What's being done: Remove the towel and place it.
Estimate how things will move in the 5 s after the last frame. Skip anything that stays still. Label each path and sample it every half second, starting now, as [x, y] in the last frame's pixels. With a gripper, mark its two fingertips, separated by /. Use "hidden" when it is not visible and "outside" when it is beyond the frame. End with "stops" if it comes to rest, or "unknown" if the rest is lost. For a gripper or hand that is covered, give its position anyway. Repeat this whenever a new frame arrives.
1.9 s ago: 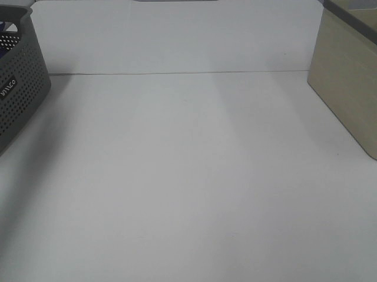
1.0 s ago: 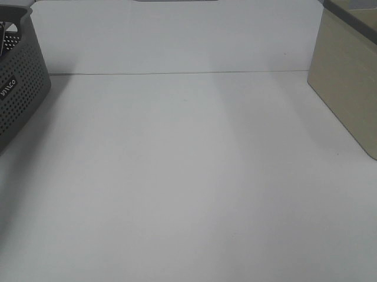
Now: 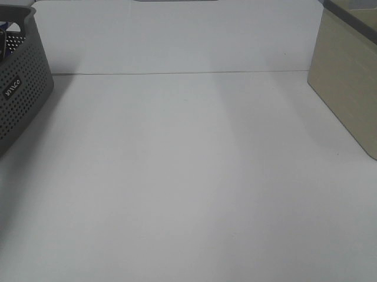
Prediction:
blue towel: [4, 52] [4, 52] [4, 52] [3, 41] [21, 41] [47, 43] [69, 48] [100, 46] [109, 47] [116, 46] [119, 48]
right gripper: outside outside outside outside outside outside outside [280, 83]/[314, 59] [219, 83]/[247, 60] [168, 78]/[192, 61] [175, 72]/[181, 67]

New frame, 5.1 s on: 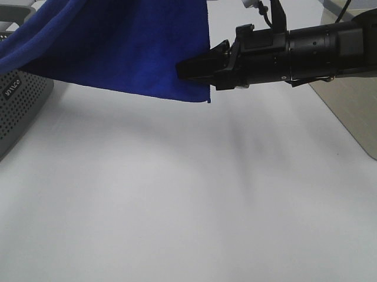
blue towel: [119, 48] [123, 47] [144, 39] [209, 69] [269, 82] [250, 73] [232, 63] [214, 54] [200, 45] [190, 42] [187, 45]
right gripper: [177, 71]/[180, 68] [190, 78]/[192, 74] [238, 47]/[240, 43] outside outside outside outside outside outside outside outside

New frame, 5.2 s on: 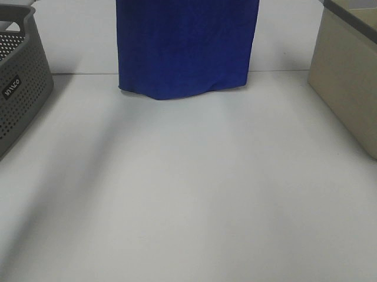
blue towel: [186, 46] [195, 49] [202, 51] [190, 56] [179, 60] [172, 74] [176, 104] [179, 134] [181, 161] [181, 181] [180, 201]

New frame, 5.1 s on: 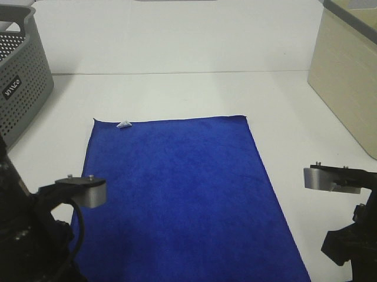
left gripper: outside outside outside outside outside [112, 253]/[120, 257] [56, 152]/[87, 159] [38, 119]/[68, 122] [52, 118]/[80, 119] [60, 125]/[93, 124] [67, 135]/[103, 131]
right gripper: outside outside outside outside outside [295, 227]/[329, 223] [260, 127]/[291, 128] [251, 82]/[282, 87] [245, 102]/[276, 107] [244, 120]/[275, 124] [251, 123]/[281, 129]

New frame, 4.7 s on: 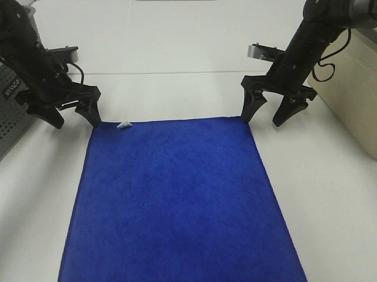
blue towel: [180, 207] [180, 207] [180, 207] [180, 207] [180, 207] [180, 207] [181, 207] [181, 206] [182, 205] [183, 193] [183, 179]
left gripper: [59, 128]/[97, 126] [70, 137]/[106, 133] [78, 135]/[113, 128] [78, 136]/[113, 129] [84, 136]/[118, 130] [97, 135]/[131, 130] [107, 133]/[137, 129] [114, 129]/[132, 127] [121, 126]/[128, 124] [125, 91]/[129, 90] [125, 62]/[130, 60]
right gripper: [244, 122]/[276, 126] [254, 123]/[283, 130] [252, 122]/[281, 129] [251, 124]/[279, 130] [244, 124]/[271, 131] [227, 124]/[254, 131] [220, 124]/[243, 130] [228, 123]/[241, 127] [235, 122]/[240, 124] [234, 90]/[237, 91] [233, 61]/[237, 63]

